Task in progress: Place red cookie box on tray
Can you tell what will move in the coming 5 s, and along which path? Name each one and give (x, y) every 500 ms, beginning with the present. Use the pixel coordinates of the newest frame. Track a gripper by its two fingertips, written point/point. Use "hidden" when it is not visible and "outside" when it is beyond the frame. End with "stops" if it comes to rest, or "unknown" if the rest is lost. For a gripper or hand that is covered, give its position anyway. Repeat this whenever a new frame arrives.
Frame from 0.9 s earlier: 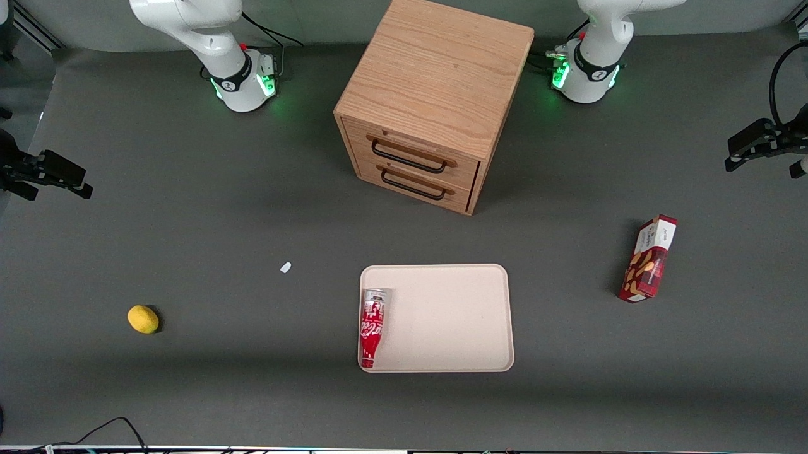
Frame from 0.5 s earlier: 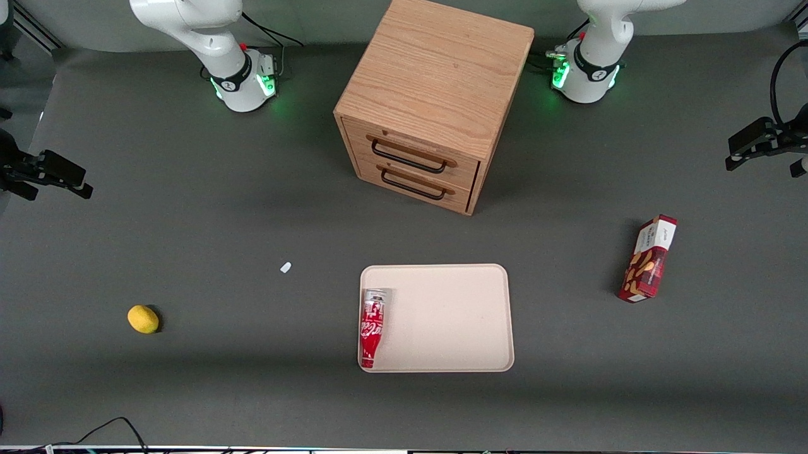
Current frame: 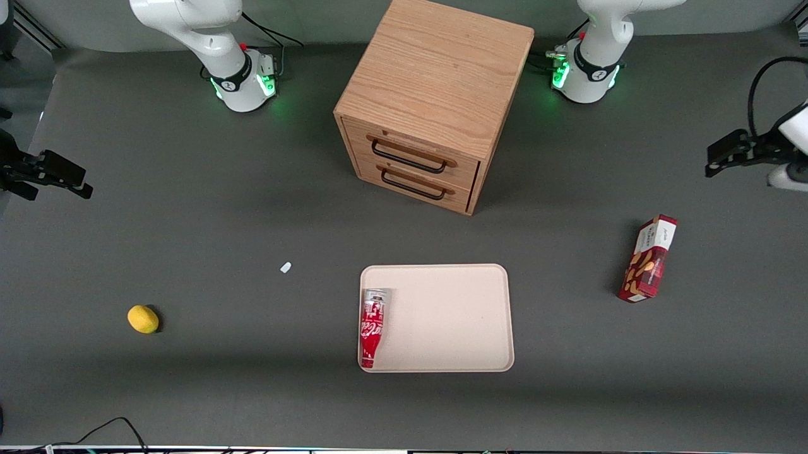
red cookie box: (648, 259) (648, 259) (648, 259) (648, 259) (648, 259) (654, 258) (671, 257) (687, 256) (656, 257) (581, 276) (524, 302)
gripper: (707, 174)/(764, 182) (673, 211)/(722, 227) (655, 241)/(696, 261) (648, 244)/(684, 263) (639, 251)/(673, 269) (641, 256)/(664, 268) (653, 261)/(660, 264) (683, 256)/(690, 259) (672, 253)/(680, 254) (575, 277)/(582, 277) (521, 311)/(527, 311)

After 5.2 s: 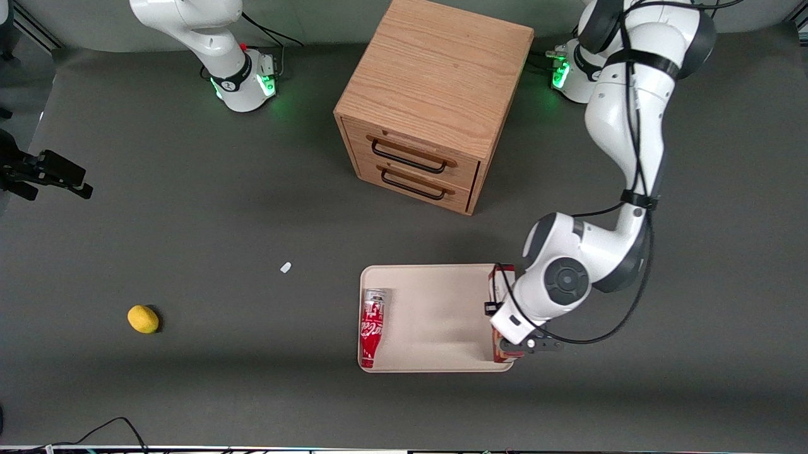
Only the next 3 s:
gripper: (502, 314)/(508, 314) (493, 313)/(498, 313) (489, 316)/(512, 315) (490, 321)/(527, 319) (523, 319)/(564, 314) (608, 263)/(656, 257) (710, 184)/(766, 180)

